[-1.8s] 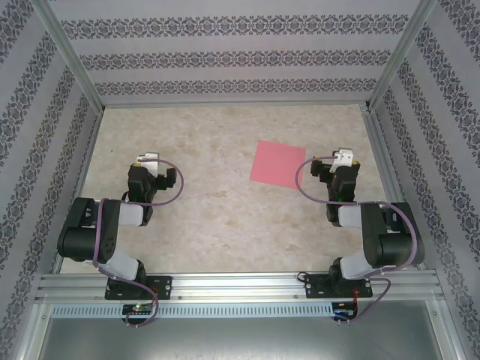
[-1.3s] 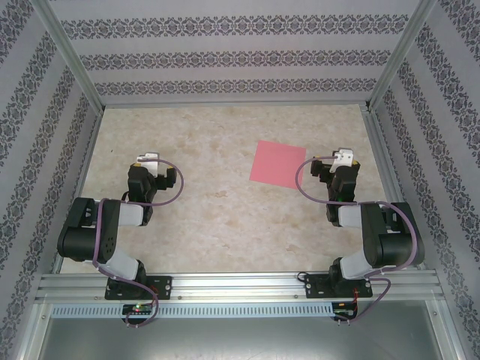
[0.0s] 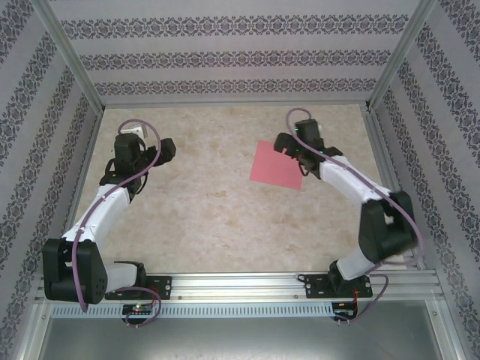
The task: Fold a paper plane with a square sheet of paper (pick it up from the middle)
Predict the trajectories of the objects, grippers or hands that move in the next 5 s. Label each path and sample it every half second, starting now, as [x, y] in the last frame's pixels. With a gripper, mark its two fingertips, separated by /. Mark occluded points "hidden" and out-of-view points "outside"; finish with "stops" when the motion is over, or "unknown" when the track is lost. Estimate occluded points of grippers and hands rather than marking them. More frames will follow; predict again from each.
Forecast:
pink square paper sheet: [277, 164] [273, 173] [269, 182] [264, 192] [263, 193] [263, 193] [258, 193] [252, 192] [246, 191] [249, 192] [253, 194]
robot's left gripper: [145, 152]/[169, 144] [158, 165]/[180, 157] [174, 171]/[195, 164] [177, 175]/[197, 167] [177, 177]/[198, 168] [179, 180]/[200, 171] [181, 182]/[202, 173] [195, 183]/[211, 176] [217, 189]/[229, 184] [221, 187]/[233, 182] [231, 184]/[241, 181]
robot's right gripper: [281, 142]/[305, 151] [254, 151]/[276, 158] [239, 181]/[262, 183] [239, 189]/[265, 192] [249, 191]/[274, 192] [250, 194]/[273, 193] [256, 193]/[272, 193] [242, 185]/[246, 187] [239, 190]/[246, 193] [252, 193]/[267, 196] [256, 193]/[269, 196]

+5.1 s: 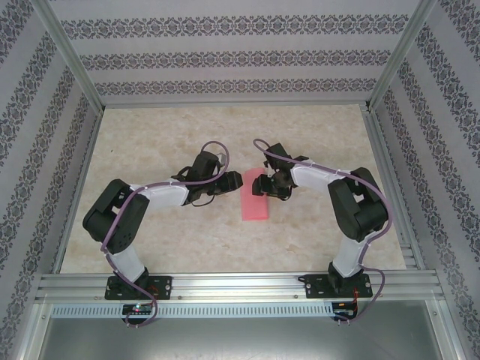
robot's left gripper: [231, 185]/[241, 182] [230, 186]/[236, 184] [233, 187]/[236, 186] [237, 187]/[238, 186] [239, 184]/[240, 184] [239, 185]/[239, 185] [241, 188]/[241, 188] stops
robot's right gripper: [255, 194]/[269, 196] [253, 196]/[269, 196] [253, 196]/[270, 197] [252, 197]/[270, 197] [253, 197]/[270, 197] [253, 197]/[270, 197] [253, 198]/[271, 197] [253, 198]/[271, 198] [253, 198]/[271, 198] [251, 196]/[269, 196] [251, 170]/[260, 171]

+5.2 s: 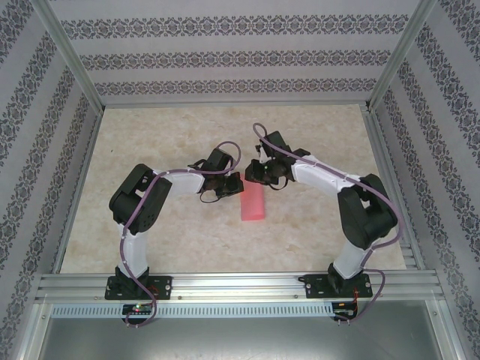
robot's right gripper: [247, 178]/[250, 179] [252, 193]/[254, 194] [255, 195]/[257, 196] [265, 192]/[267, 192] [253, 186]/[254, 187] [267, 178]/[268, 179] [253, 176]/[254, 177] [269, 168]/[270, 168] [255, 196]/[256, 197] [257, 205]/[259, 206] [260, 216]/[262, 217]

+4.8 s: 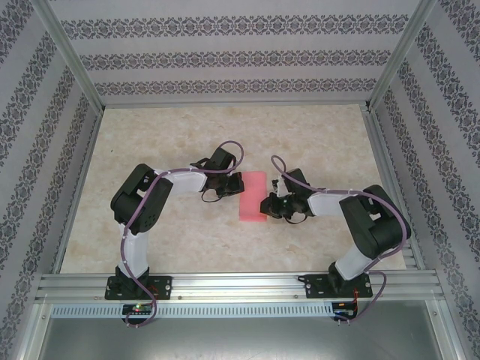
pink square paper sheet: [253, 196] [253, 197] [252, 198] [251, 199] [253, 198] [261, 196] [263, 196] [255, 196] stops
robot's left gripper: [241, 192]/[241, 192] [241, 192]/[241, 192] [241, 190]/[242, 189] [225, 186]/[229, 185] [232, 197]/[236, 196] [256, 213]/[259, 212] [260, 217]/[261, 216] [244, 214]/[245, 214] [255, 210]/[255, 210] stops
robot's right gripper: [259, 212]/[261, 213] [262, 221]/[263, 221] [256, 224]/[258, 224] [252, 192]/[255, 193] [253, 193]/[256, 194] [275, 193]/[276, 194] [277, 195]/[278, 196] [272, 194]/[273, 195] [256, 199]/[256, 199] [258, 204]/[258, 204] [258, 207]/[258, 207]

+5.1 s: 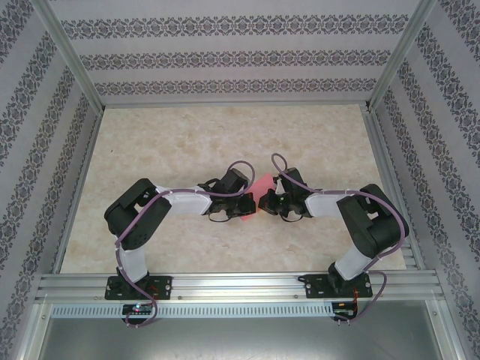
robot's left gripper: [253, 211]/[254, 211] [253, 212]/[253, 212] [252, 213]/[253, 213] [252, 213]/[253, 213] [252, 213]/[253, 213] [256, 209]/[257, 209] [261, 205]/[261, 205] [256, 212]/[256, 212] [249, 218]/[250, 218] [241, 221]/[243, 221] [202, 192]/[214, 189]
robot's right gripper: [258, 207]/[258, 207] [260, 206]/[260, 206] [271, 196]/[271, 196] [283, 186]/[283, 186] [271, 190]/[271, 190] [267, 196]/[267, 196] [266, 195]/[266, 195] [265, 195]/[265, 195] [265, 195]/[265, 195] [259, 188]/[260, 188] [246, 176]/[249, 177]

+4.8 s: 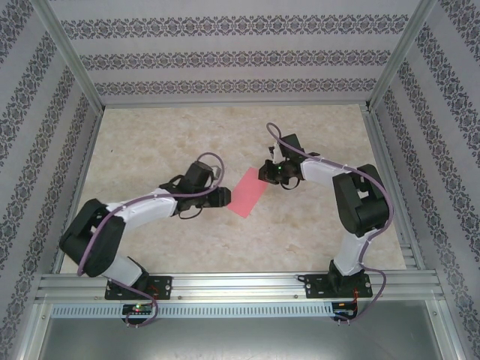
pink square paper sheet: [248, 193] [246, 193] [243, 200] [243, 202] [244, 202] [244, 202] [243, 200] stops
robot's left gripper: [220, 199]/[229, 198] [193, 196]/[205, 191] [192, 198]/[206, 192] [197, 202]/[214, 195] [217, 214]/[232, 209] [224, 220]/[239, 214] [228, 215]/[243, 210] [228, 208]/[244, 205] [227, 210]/[244, 207] [230, 211]/[247, 209] [233, 208]/[247, 206]
robot's right gripper: [258, 178]/[259, 179] [234, 186]/[237, 187] [231, 205]/[233, 205] [234, 188]/[244, 188] [241, 186]/[251, 187] [245, 184]/[253, 187] stops

